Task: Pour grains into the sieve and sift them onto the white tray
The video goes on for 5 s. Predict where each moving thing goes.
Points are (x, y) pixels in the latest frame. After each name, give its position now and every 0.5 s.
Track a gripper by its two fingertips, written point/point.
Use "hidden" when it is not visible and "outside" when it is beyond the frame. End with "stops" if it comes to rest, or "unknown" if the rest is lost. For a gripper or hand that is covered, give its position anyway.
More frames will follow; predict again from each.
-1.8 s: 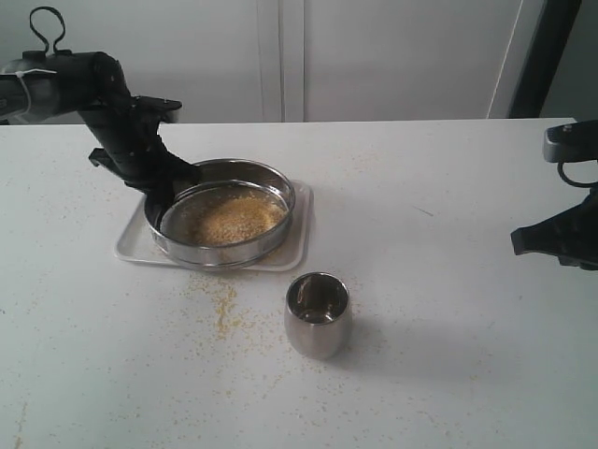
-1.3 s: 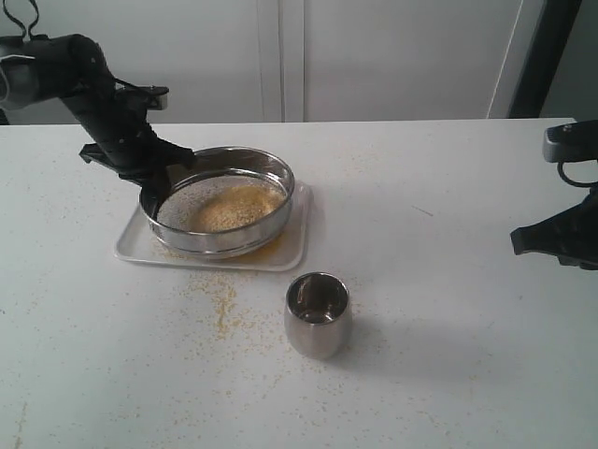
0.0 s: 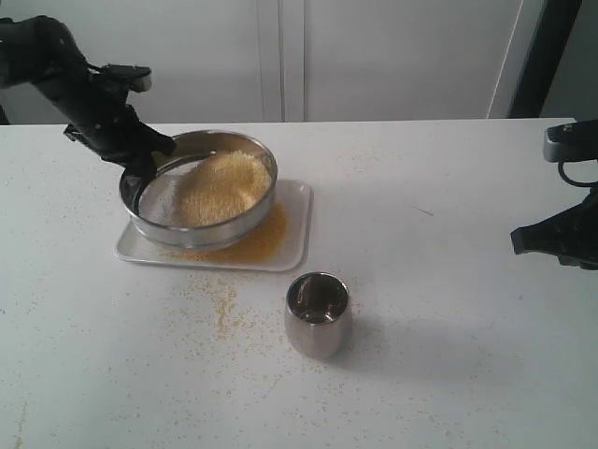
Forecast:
round metal sieve: (199, 190) (204, 188) (209, 186) (208, 193) (197, 193) (195, 190) (202, 194) (205, 203) (212, 185) (196, 200) (183, 207)
robot's left gripper: (148, 169)/(155, 170) (148, 168)/(154, 168) (155, 171)/(162, 170) (162, 178)/(169, 178) (152, 171)/(159, 171) (145, 170)/(152, 169) (147, 176)/(154, 176) (143, 170)/(150, 170) (152, 169)/(159, 169) (150, 168)/(156, 169) (150, 172)/(156, 173)

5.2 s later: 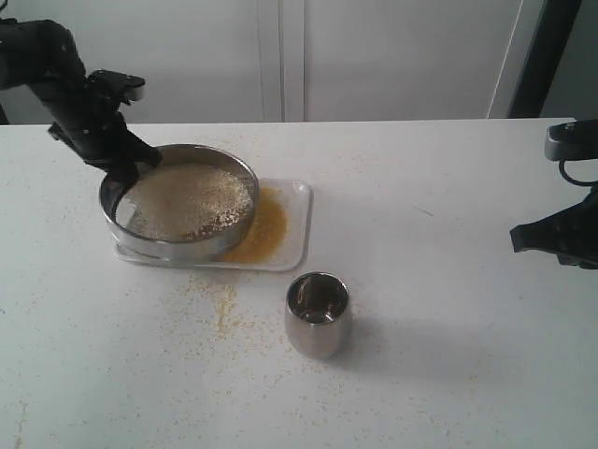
round metal sieve: (179, 205) (208, 187) (200, 181) (228, 192) (213, 191) (200, 185) (191, 180) (200, 187) (180, 188) (203, 164) (216, 178)
robot's left gripper: (135, 176)/(142, 177) (157, 166)/(164, 166) (153, 168)/(160, 167) (167, 169)/(174, 169) (170, 177)/(176, 177) (176, 166)/(183, 166) (161, 166)/(167, 167) (155, 148)/(162, 148) (146, 162)/(152, 163) (167, 154)/(172, 155) (177, 146)/(183, 148)

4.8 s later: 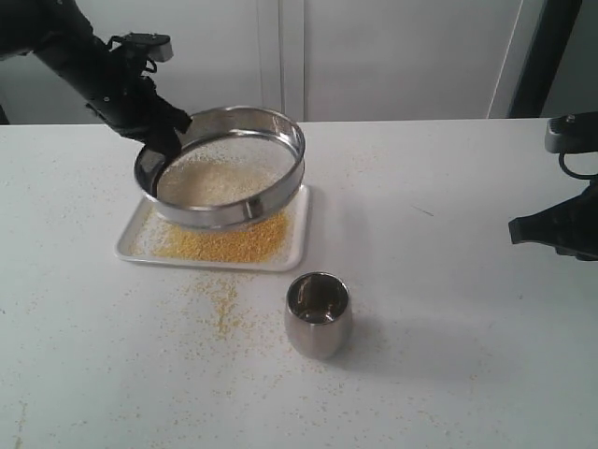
round metal sieve: (220, 169) (210, 192) (203, 177) (200, 174) (197, 171) (198, 180) (199, 190) (206, 191) (199, 194) (192, 198) (186, 201)
robot's left gripper: (169, 145)/(175, 146) (179, 150)/(184, 152) (155, 149)/(162, 150) (172, 156)/(178, 157) (142, 156)/(150, 156) (157, 168)/(163, 169) (153, 156)/(160, 156) (162, 162)/(168, 163) (143, 156)/(150, 156) (161, 165)/(168, 166) (148, 161)/(154, 162)

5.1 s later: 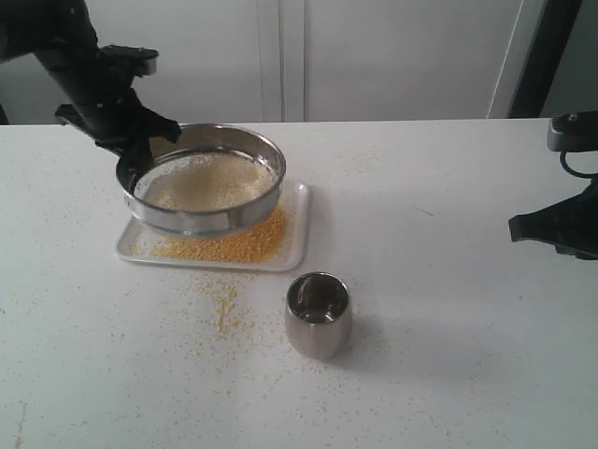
round metal sieve: (201, 181) (180, 151) (201, 168) (197, 176) (194, 172) (197, 181) (168, 209) (130, 254) (114, 291) (111, 332) (128, 320)
robot's left gripper: (139, 160)/(146, 160) (125, 140)/(133, 139) (134, 158)/(141, 157) (143, 153)/(149, 154) (140, 157)/(147, 155) (145, 149)/(153, 149) (110, 175)/(118, 176) (65, 212)/(75, 214) (33, 222)/(43, 224) (32, 280)/(43, 281) (56, 284)/(66, 284)

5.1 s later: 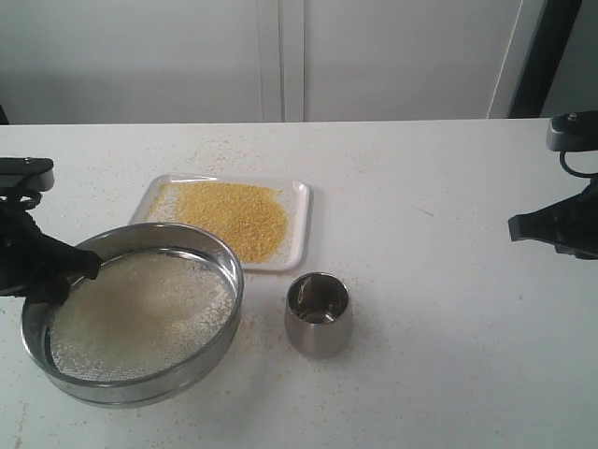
round metal sieve: (133, 314) (142, 316) (148, 320) (149, 326) stops
robot's left gripper: (59, 289)/(69, 288) (71, 296)/(81, 295) (78, 303)/(87, 302) (79, 307)/(88, 305) (49, 334)/(111, 323) (44, 313)/(109, 302) (61, 274)/(65, 274) (32, 303)/(36, 304) outside outside outside

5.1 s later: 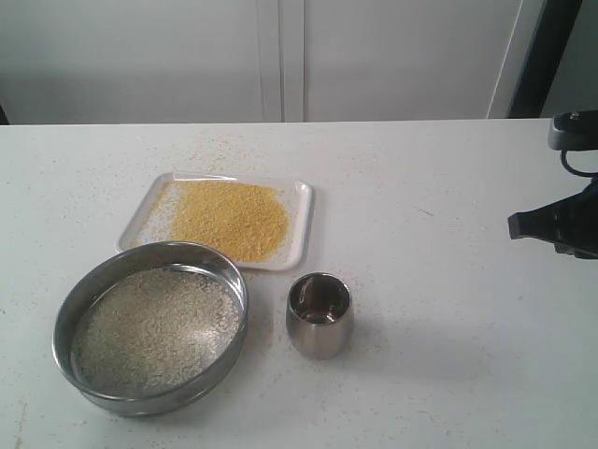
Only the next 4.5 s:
robot's right gripper: (562, 243)/(562, 243) (562, 243)/(562, 243) (562, 243)/(562, 243) (562, 243)/(562, 243) (562, 243)/(562, 243) (562, 243)/(562, 243) (580, 204)/(580, 204) outside outside outside

